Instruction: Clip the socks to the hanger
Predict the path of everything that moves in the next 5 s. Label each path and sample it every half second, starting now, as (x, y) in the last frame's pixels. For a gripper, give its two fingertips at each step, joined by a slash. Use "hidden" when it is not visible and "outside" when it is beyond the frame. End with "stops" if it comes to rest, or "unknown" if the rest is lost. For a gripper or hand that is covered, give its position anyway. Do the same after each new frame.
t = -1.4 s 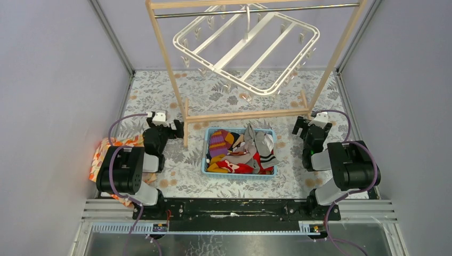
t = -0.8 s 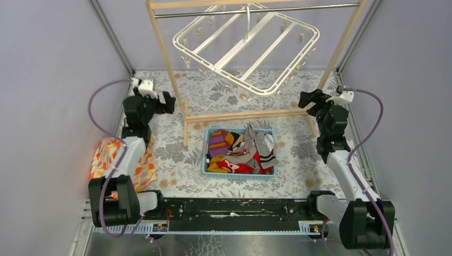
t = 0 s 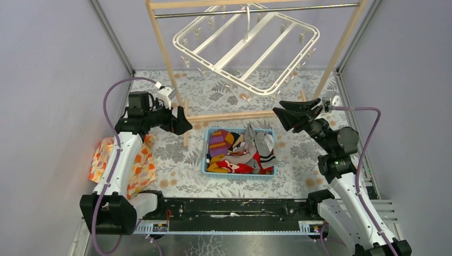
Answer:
white plastic clip hanger: (246, 48) (245, 44) (245, 41) (242, 36) (245, 37) (245, 38) (246, 38) (241, 39) (236, 39) (232, 38) (239, 40)
wooden rack with metal rail: (252, 62) (252, 59) (253, 56) stops
robot's left gripper: (179, 119)/(193, 126) (182, 109)/(196, 115) (179, 90)/(194, 94) (177, 79)/(193, 81) (181, 113)/(196, 117) (196, 97)/(209, 106) (205, 81)/(218, 89) (208, 81)/(217, 86) (210, 83)/(219, 88) (213, 81)/(215, 82) (209, 81)/(211, 81)
robot's right gripper: (274, 108)/(280, 101) (267, 101)/(273, 94) (265, 93)/(265, 93) (251, 83)/(253, 82) (241, 86)/(243, 85) (223, 92)/(225, 90) (210, 91)/(212, 90) (209, 93)/(211, 91) (205, 93)/(207, 92) (201, 97)/(209, 92) (224, 117)/(238, 110)

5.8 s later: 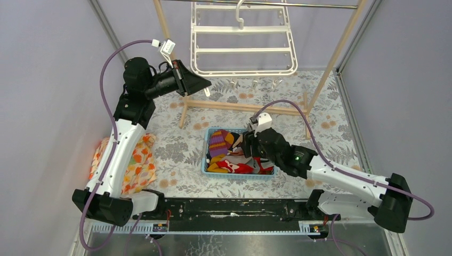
taupe sock with red-striped cuff: (242, 153) (242, 153) (241, 149) (238, 138) (227, 127) (216, 131) (214, 125) (215, 122) stops
robot's left gripper: (210, 82)/(211, 82) (210, 82)/(211, 82) (210, 82)/(212, 82) (211, 82)/(212, 82) (211, 82)/(212, 83) (212, 84)/(213, 84) (213, 86)/(214, 86) (213, 86)/(214, 86) (213, 87)/(214, 87) (213, 88)/(213, 88) (210, 88)/(214, 93)
robot's right gripper: (241, 145)/(253, 139) (238, 159)/(244, 146) (240, 151)/(240, 151) (238, 116)/(238, 116) (222, 119)/(222, 119) (213, 111)/(213, 111) (214, 108)/(214, 108) (214, 104)/(214, 104) (214, 100)/(214, 100) stops

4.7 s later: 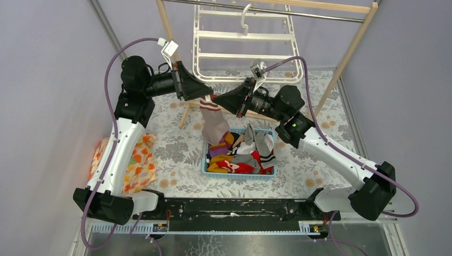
taupe sock with red-striped cuff: (213, 120) (218, 122) (218, 120) (210, 118) (206, 117) (205, 118) (206, 117) (213, 110) (220, 105) (201, 111) (214, 108)
robot's left gripper: (212, 87)/(214, 90) (203, 89)/(209, 95) (203, 104)/(208, 109) (207, 110)/(207, 110) (203, 110)/(203, 110) (203, 111)/(203, 111) (203, 112)/(203, 112) (202, 110)/(202, 110) (193, 100)/(201, 108) (200, 97)/(205, 103) (213, 86)/(217, 89)
robot's right gripper: (214, 98)/(214, 98) (214, 98)/(214, 98) (212, 95)/(212, 95) (213, 96)/(217, 90) (236, 100)/(245, 92) (229, 95)/(238, 89) (230, 88)/(234, 85) (230, 91)/(233, 89) (221, 90)/(224, 88) (215, 90)/(219, 89) (214, 91)/(218, 89)

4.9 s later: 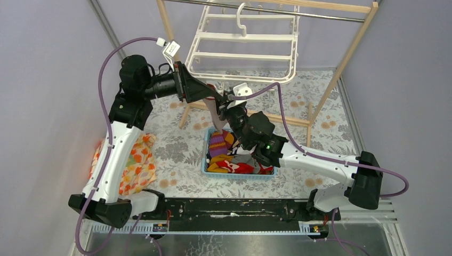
taupe sock with red-striped cuff: (214, 108) (213, 109) (213, 110) (206, 110) (209, 111) (207, 111) (207, 110) (202, 104) (195, 105) (194, 101) (194, 106)
robot's left gripper: (212, 88)/(216, 90) (216, 84)/(220, 86) (218, 84)/(219, 84) (219, 84)/(220, 84) (219, 85)/(220, 86) (218, 85)/(219, 85) (217, 84)/(218, 85) (205, 84)/(215, 85) (202, 80)/(212, 80) (208, 79)/(210, 79) (206, 78)/(209, 78)
robot's right gripper: (214, 91)/(218, 89) (212, 91)/(216, 90) (205, 106)/(218, 100) (215, 101)/(220, 98) (219, 98)/(220, 96) (222, 95)/(221, 93) (220, 90)/(220, 90) (213, 89)/(214, 88) (206, 89)/(209, 88) (203, 90)/(207, 89) (220, 113)/(237, 106)

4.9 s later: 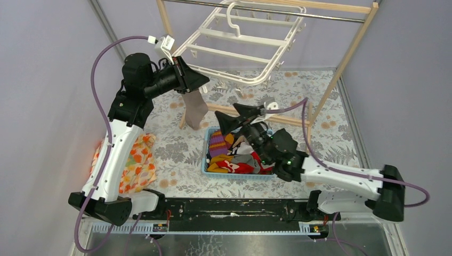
grey sock with black-striped cuff: (264, 150) (264, 150) (260, 147) (255, 140) (247, 139) (246, 153) stops
white and red sock: (247, 149) (247, 149) (247, 149) (248, 148) hidden hidden hidden (259, 142) stops
robot's right gripper: (216, 111)/(233, 104) (238, 144)/(253, 139) (248, 136)/(259, 134) (246, 128)/(246, 128) (240, 130)/(240, 130) (227, 153)/(233, 150) (243, 142)/(256, 142) (255, 161)/(266, 170) (250, 163)/(260, 175) (253, 157)/(259, 167) (263, 155)/(269, 165)

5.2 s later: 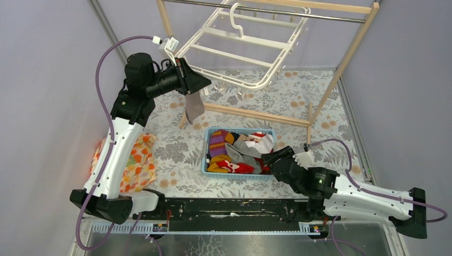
grey sock with black-striped cuff: (244, 155) (244, 155) (244, 155) (247, 152) (249, 150) (251, 149) (251, 144) (252, 138) (236, 137) (220, 135) (206, 130)
white and red sock: (259, 142) (259, 142) (259, 142) (259, 142) (259, 142) (259, 142) (260, 144) (260, 146) (257, 146) (254, 147) (251, 147)
robot's right gripper: (263, 155)/(269, 164) (264, 152)/(267, 157) (267, 150)/(267, 150) (267, 137)/(267, 137) (267, 150)/(273, 154) (272, 150)/(275, 152) (276, 146)/(276, 146) (264, 121)/(264, 121) (229, 123)/(229, 123) (211, 117)/(211, 117) (208, 112)/(208, 112)

